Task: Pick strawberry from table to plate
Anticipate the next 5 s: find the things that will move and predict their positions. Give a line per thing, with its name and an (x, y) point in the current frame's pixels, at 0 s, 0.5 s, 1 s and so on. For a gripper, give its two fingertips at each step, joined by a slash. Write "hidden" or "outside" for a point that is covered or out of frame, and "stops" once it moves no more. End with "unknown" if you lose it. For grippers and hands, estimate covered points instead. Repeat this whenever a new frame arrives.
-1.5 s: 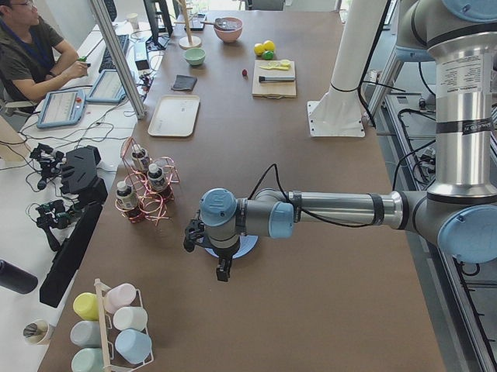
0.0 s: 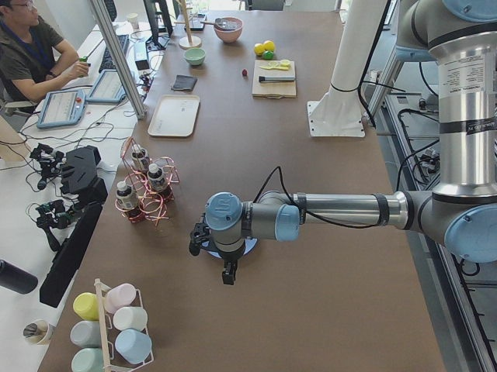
blue plate: (228, 232) (228, 232) (228, 232) (228, 232) (228, 232) (228, 232) (228, 232) (227, 217) (226, 193) (225, 168) (233, 142)
robot's left gripper: (232, 279)/(237, 251) (233, 280)/(238, 252) (232, 279)/(238, 252) (227, 276)/(232, 249) (210, 274)/(217, 249) (211, 265)/(218, 243) (216, 265)/(222, 245) (220, 258)/(221, 255) (218, 242)/(218, 240) (221, 191)/(221, 190) (235, 154)/(235, 153)
robot's right gripper: (252, 14)/(250, 8) (251, 13)/(249, 7) (251, 14)/(249, 8) (250, 13)/(247, 8) (251, 13)/(249, 8) (253, 14)/(250, 9) (254, 14)/(250, 9) (254, 14)/(250, 9) (249, 13)/(247, 9) (241, 24)/(240, 20) (241, 47)/(241, 42)

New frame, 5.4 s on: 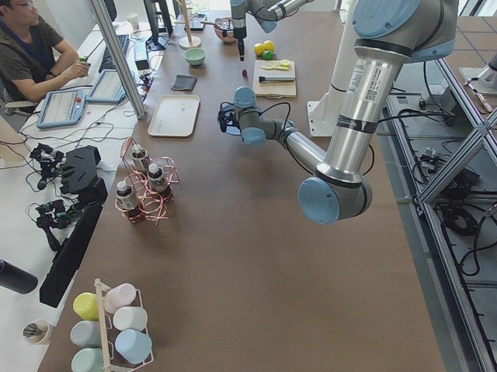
blue plate: (239, 120) (243, 118) (247, 116) (248, 119) stops
red strawberry: (245, 73) (245, 73) (245, 73) (245, 73) (245, 75) (246, 88) (247, 102) (249, 113) (251, 120) stops
robot's left gripper: (243, 138)/(243, 137) (247, 133)/(247, 132) (251, 134)/(251, 133) (253, 135)/(253, 133) (252, 134)/(252, 129) (235, 143)/(234, 129) (217, 176)/(219, 160) (207, 195)/(211, 178) stops
robot's right gripper: (243, 63)/(242, 57) (247, 73)/(246, 66) (247, 77)/(245, 71) (246, 77)/(245, 74) (245, 77)/(244, 74) (239, 82)/(239, 80) (245, 103)/(245, 100) (252, 119)/(253, 116) (252, 124)/(252, 121) (251, 126)/(252, 121) (245, 119)/(247, 111)

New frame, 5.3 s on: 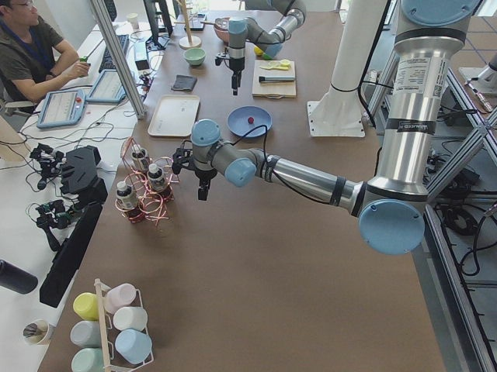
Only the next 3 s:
robot's left gripper: (204, 199)/(208, 178) (194, 221)/(202, 199) (194, 241)/(203, 216) (195, 246)/(204, 220) (197, 250)/(205, 224) (198, 253)/(206, 227) (198, 254)/(206, 228)
robot's right gripper: (236, 98)/(239, 91) (231, 50)/(231, 44) (239, 21)/(236, 15) (242, 13)/(239, 8) stops

